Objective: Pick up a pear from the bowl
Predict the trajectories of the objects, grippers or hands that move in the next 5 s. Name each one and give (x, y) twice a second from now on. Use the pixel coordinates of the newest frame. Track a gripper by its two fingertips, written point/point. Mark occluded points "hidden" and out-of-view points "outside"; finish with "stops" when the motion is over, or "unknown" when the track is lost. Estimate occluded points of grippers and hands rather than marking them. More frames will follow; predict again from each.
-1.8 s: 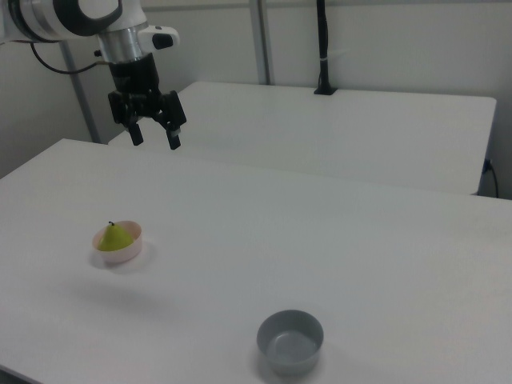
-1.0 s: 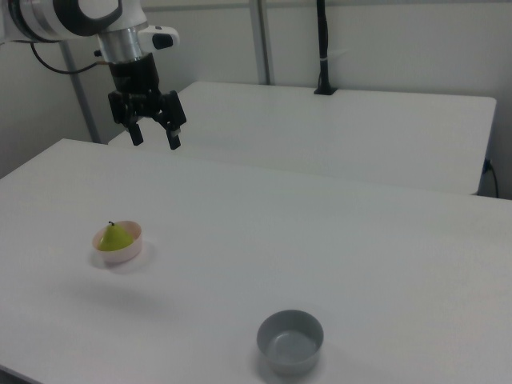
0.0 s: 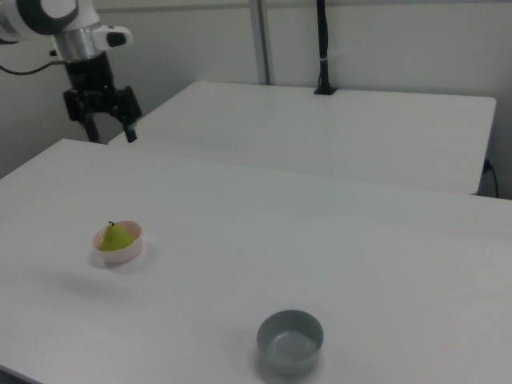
green pear: (116, 241) (116, 241) (116, 241) (116, 241) (116, 241) (116, 241) (116, 241) (116, 241) (116, 240) (117, 237) (127, 217)
gripper: (133, 142)/(99, 141) (97, 147)/(62, 147) (101, 175)/(67, 175) (114, 210)/(81, 209) (122, 226)/(90, 226) (126, 237)/(93, 236) (129, 241)/(98, 241) (132, 242)/(101, 243) (132, 244)/(103, 244) (132, 243)/(104, 244) (132, 214)/(103, 215)

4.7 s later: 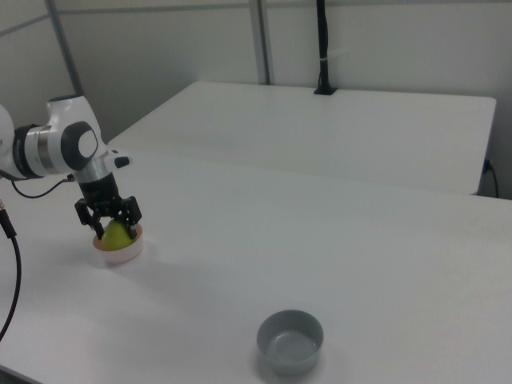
green pear: (118, 236) (131, 209) (145, 182) (172, 165) (206, 173) (221, 199) (236, 226) (237, 235) stops
gripper: (133, 238)/(105, 239) (129, 200)/(100, 201) (127, 167)/(97, 169) (197, 169)/(165, 171) (224, 162)/(191, 161) (242, 195)/(211, 193) (251, 229)/(221, 228) (252, 237)/(223, 236) (254, 236)/(221, 234) (253, 222)/(220, 221) (211, 175)/(178, 172)

